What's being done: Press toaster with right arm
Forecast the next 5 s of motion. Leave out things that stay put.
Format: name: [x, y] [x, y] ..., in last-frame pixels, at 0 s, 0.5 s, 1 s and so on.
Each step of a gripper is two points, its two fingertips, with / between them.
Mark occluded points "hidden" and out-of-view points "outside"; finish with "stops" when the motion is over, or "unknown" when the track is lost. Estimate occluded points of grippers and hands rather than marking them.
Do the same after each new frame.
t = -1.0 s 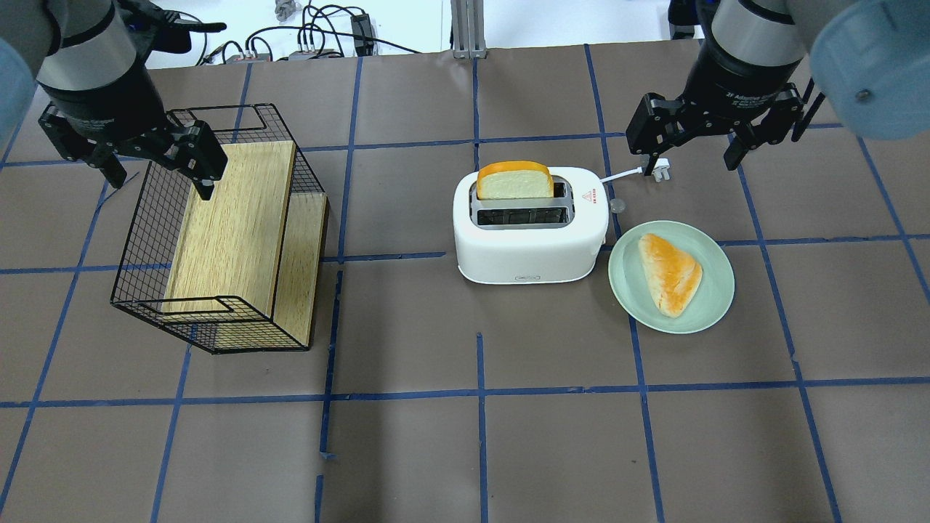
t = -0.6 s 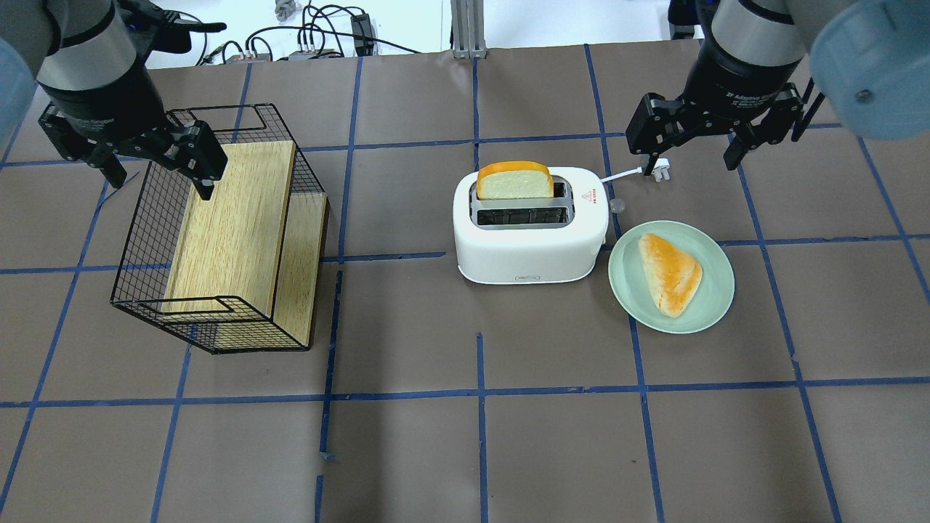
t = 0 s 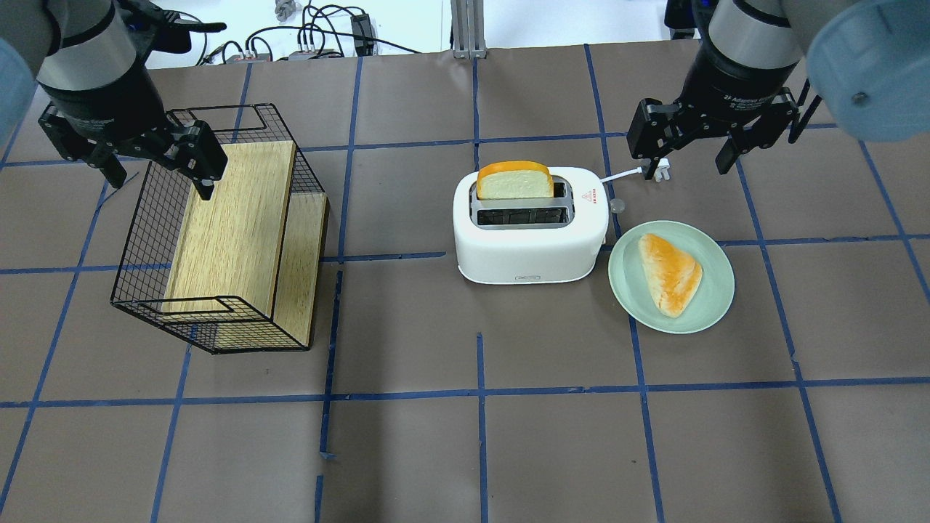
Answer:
robot's right gripper: [646, 173]/[720, 168] [663, 176]/[685, 169] [658, 167]/[658, 166] [658, 176]/[658, 176] [643, 188]/[643, 187] [635, 199]/[635, 198] [622, 200]/[622, 200] [619, 202]/[619, 202] [617, 213]/[617, 213] stops

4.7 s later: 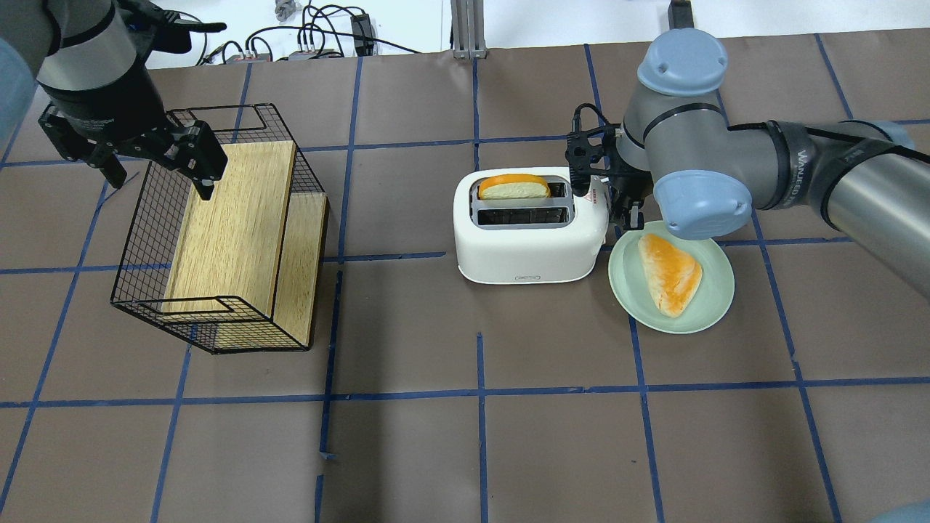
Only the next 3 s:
robot's right gripper: [615, 218]/[615, 217] [614, 218]/[614, 218] [620, 196]/[620, 195] [636, 148]/[636, 148] [651, 144]/[651, 144] [655, 154]/[656, 153] [653, 163]/[668, 161]

